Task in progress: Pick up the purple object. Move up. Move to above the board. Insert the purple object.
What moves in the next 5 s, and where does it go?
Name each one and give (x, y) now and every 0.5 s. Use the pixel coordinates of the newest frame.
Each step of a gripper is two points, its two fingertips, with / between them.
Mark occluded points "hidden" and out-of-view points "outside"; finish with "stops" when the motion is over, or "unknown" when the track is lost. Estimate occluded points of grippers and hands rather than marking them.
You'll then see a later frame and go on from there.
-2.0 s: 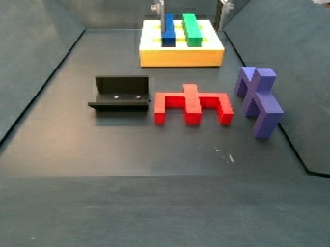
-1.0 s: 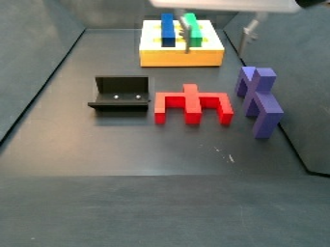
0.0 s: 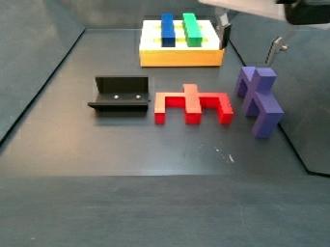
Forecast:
gripper: (223, 47)/(266, 62) (231, 45)/(266, 64) (239, 46)/(263, 68) (246, 55)/(267, 77) (248, 59)/(264, 81) (255, 63)/(269, 85) (255, 67)/(269, 90) (256, 70)/(270, 93) (258, 74)/(264, 84) (258, 72)/(265, 82) (256, 72)/(262, 82)

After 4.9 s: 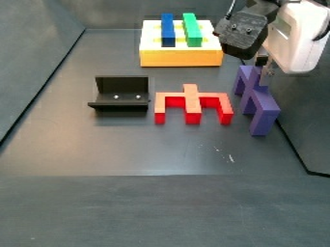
purple three-pronged block: (257, 98) (263, 86) (277, 55) (283, 12) (266, 0) hidden hidden hidden hidden hidden (181, 1)
gripper: (256, 72)/(262, 83) (256, 71)/(262, 82) (267, 38)/(275, 47) outside outside outside outside outside outside outside outside

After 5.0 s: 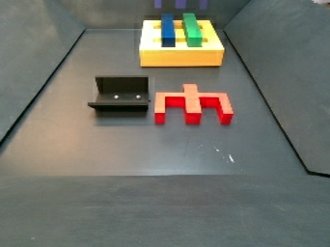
purple three-pronged block: (181, 1) (178, 3) (178, 4) (179, 5) (179, 8) (178, 12) stops

